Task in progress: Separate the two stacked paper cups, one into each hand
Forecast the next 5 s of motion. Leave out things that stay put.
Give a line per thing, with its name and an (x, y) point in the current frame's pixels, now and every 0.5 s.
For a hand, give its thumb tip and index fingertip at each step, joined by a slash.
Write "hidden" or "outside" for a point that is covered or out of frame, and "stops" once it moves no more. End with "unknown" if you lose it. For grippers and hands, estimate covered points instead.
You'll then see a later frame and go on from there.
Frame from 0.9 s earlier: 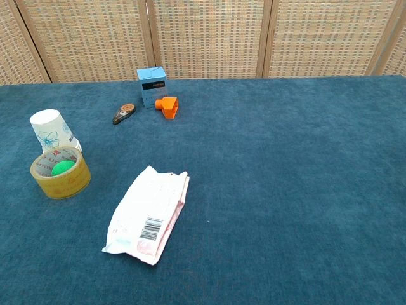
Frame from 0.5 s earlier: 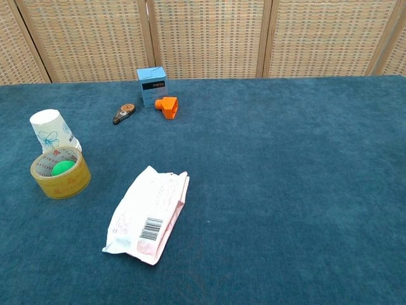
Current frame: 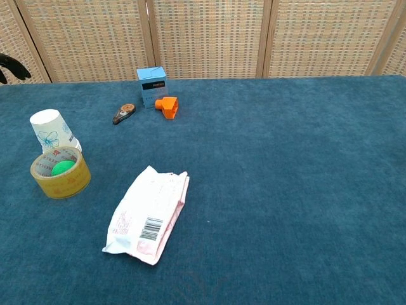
blue-flower paper cup stack: (56, 134) (56, 134) (55, 128) (49, 106) (58, 53) (154, 56) (213, 65) (244, 74) (252, 80) (252, 78) (253, 75)
green-fern paper cup: (58, 137) (58, 137) (57, 131) (51, 109) (63, 56) (160, 57) (218, 66) (250, 74) (257, 81) (258, 78) (259, 75)
left robot hand: (6, 83)/(30, 77) (32, 132)/(60, 98) (39, 129)/(57, 101) (36, 106)/(45, 81) (39, 52)/(35, 29) (134, 51)/(129, 47) (193, 59)/(187, 61) (226, 67)/(219, 69) (234, 74)/(227, 75) (235, 76)/(228, 78) (235, 79)/(228, 80)
right robot hand: outside outside outside outside outside outside outside (326, 74)/(302, 39) (284, 73)/(266, 43) (278, 67)/(263, 46) (276, 63)/(269, 51)

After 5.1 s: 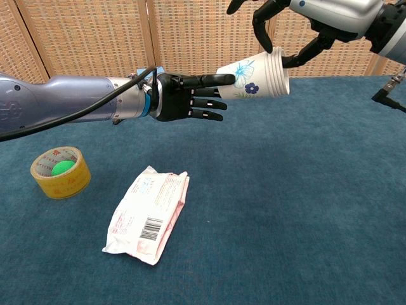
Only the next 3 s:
blue-flower paper cup stack: (253, 75) (250, 76) (228, 74) (162, 68) (94, 91) (54, 117) (60, 135)
green-fern paper cup: (259, 74) (263, 74) (283, 72) (340, 84) (354, 126) (338, 149) (343, 163)
left robot hand: (235, 79)/(228, 80) (232, 80)/(225, 81) (213, 76)/(207, 75) (147, 68)/(144, 58) (78, 90)/(88, 68) (36, 112)/(49, 82) (23, 108)/(44, 52)
right robot hand: (276, 63)/(270, 52) (281, 63)/(279, 54) (305, 60)/(304, 52) (371, 74)/(370, 67) (380, 116)/(380, 111) (360, 135)/(347, 120) (351, 133)/(296, 74)

